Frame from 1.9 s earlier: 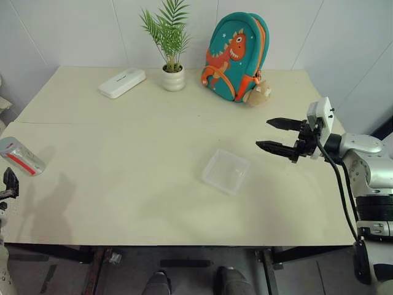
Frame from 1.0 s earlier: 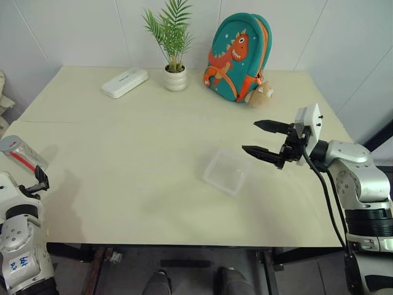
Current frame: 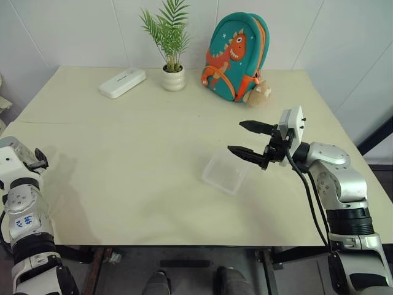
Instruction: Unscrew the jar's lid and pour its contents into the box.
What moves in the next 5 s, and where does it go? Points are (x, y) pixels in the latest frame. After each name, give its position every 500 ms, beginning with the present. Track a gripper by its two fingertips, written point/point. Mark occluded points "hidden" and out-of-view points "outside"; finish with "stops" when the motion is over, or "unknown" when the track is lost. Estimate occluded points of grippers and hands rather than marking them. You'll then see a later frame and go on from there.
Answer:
silver jar with red stripe: (23, 158) (23, 158) (23, 158) (23, 158) (23, 155) (45, 146) (127, 142) (171, 149) (181, 152) (183, 153) (183, 157)
gray lid with red mark: (7, 145) (7, 145) (7, 145) (7, 145) (11, 142) (34, 133) (122, 127) (170, 133) (181, 137) (182, 137) (182, 141)
left gripper: (36, 148)/(4, 155) (31, 146)/(0, 152) (37, 145)/(4, 149) (37, 144)/(5, 149) (27, 148)/(7, 150) (51, 141)/(31, 142) (135, 141)/(120, 133) (179, 151)/(171, 138) (188, 157)/(181, 142) (189, 158)/(182, 142) (189, 162)/(184, 144)
right gripper: (227, 146)/(239, 124) (228, 145)/(240, 122) (227, 143)/(240, 119) (227, 143)/(240, 119) (227, 142)/(240, 118) (223, 140)/(237, 116) (201, 137)/(218, 112) (183, 136)/(204, 113) (169, 138)/(193, 117) (163, 143)/(185, 122) (165, 148)/(181, 127)

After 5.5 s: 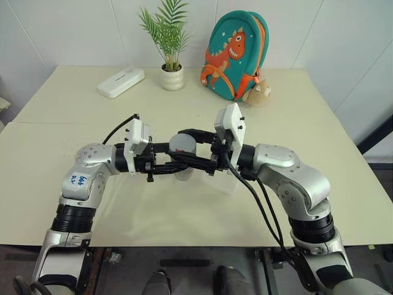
silver jar with red stripe: (183, 160) (184, 165) (186, 167) (187, 165) (185, 168) (178, 168) (175, 169) (176, 172) (177, 171) (177, 169) (175, 168)
gray lid with red mark: (182, 144) (183, 149) (185, 152) (186, 151) (183, 153) (176, 153) (174, 155) (175, 155) (176, 155) (176, 153) (174, 152)
left gripper: (189, 166)/(185, 147) (189, 171)/(186, 151) (191, 174)/(189, 153) (192, 173)/(189, 152) (188, 176)/(186, 154) (184, 175)/(182, 155) (183, 175)/(180, 156) (183, 178)/(181, 158) (184, 177)/(181, 158) (184, 175)/(181, 156) (182, 174)/(179, 155)
right gripper: (166, 152)/(177, 132) (166, 160)/(173, 137) (159, 168)/(167, 137) (156, 167)/(165, 134) (157, 164)/(165, 133) (167, 165)/(175, 134) (171, 163)/(180, 132) (154, 165)/(164, 134) (152, 162)/(163, 133) (165, 163)/(176, 133) (183, 157)/(195, 128)

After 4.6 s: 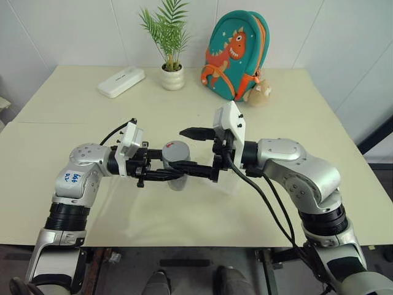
silver jar with red stripe: (177, 169) (174, 168) (174, 165) (176, 166) (176, 166) (176, 166) (176, 166) (176, 166) (176, 168) (167, 159) (164, 131)
gray lid with red mark: (176, 152) (173, 152) (173, 149) (174, 150) (174, 150) (174, 150) (174, 150) (174, 150) (181, 124) (225, 114) (274, 162)
left gripper: (184, 175)/(181, 155) (182, 174)/(178, 155) (182, 170)/(179, 152) (183, 172)/(179, 153) (183, 172)/(179, 153) (183, 172)/(179, 153) (183, 172)/(179, 153) (183, 172)/(179, 153) (184, 175)/(180, 157) (175, 166)/(172, 149) (172, 139)/(168, 121)
right gripper: (168, 163)/(179, 133) (187, 155)/(200, 127) (174, 141)/(190, 111) (150, 154)/(165, 124) (153, 157)/(168, 128) (158, 160)/(173, 132) (158, 160)/(171, 131) (161, 159)/(170, 136) (167, 132)/(176, 110) (211, 121)/(223, 103) (263, 162)/(277, 153)

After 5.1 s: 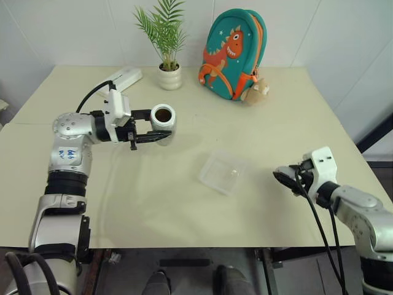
silver jar with red stripe: (163, 125) (181, 127) (217, 111) (240, 134) (255, 133) (236, 127) (196, 109) (178, 125) (181, 141) (177, 144) (176, 144)
gray lid with red mark: (284, 174) (281, 187) (285, 189) (291, 192) (294, 193) (292, 192) (290, 190) (284, 186) (279, 184) stops
small brown pellet: hidden hidden hidden hidden (235, 181) (230, 180) (222, 177) (215, 175) (211, 174) stops
small brown pellet: hidden hidden hidden hidden (239, 171) (238, 174) (235, 178) (230, 179) (226, 177) stops
left gripper: (172, 133)/(168, 114) (193, 137)/(193, 117) (227, 106)/(219, 115) (250, 138)/(245, 133) (263, 142)/(257, 135) (242, 134)/(234, 127) (203, 111)/(191, 106) (186, 125)/(173, 120) (189, 143)/(179, 134) (185, 145)/(176, 136) (184, 145)/(173, 136)
right gripper: (273, 172)/(287, 166) (265, 186)/(287, 176) (294, 199)/(305, 171) (293, 189)/(310, 164) (285, 182)/(303, 158) (281, 177)/(297, 152) (280, 173)/(294, 148) (276, 170)/(287, 145) (273, 169)/(283, 144) (271, 168)/(281, 142) (270, 166)/(280, 141)

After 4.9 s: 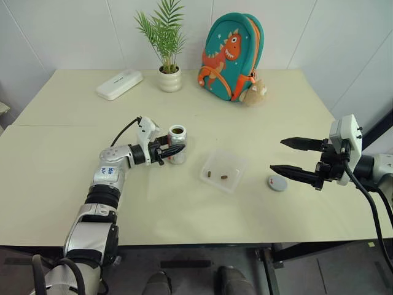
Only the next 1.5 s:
silver jar with red stripe: (177, 144) (168, 140) (158, 136) (149, 138)
left gripper: (185, 146)/(176, 136) (176, 141)/(164, 133) (167, 136)/(153, 130) (158, 143)/(138, 134)

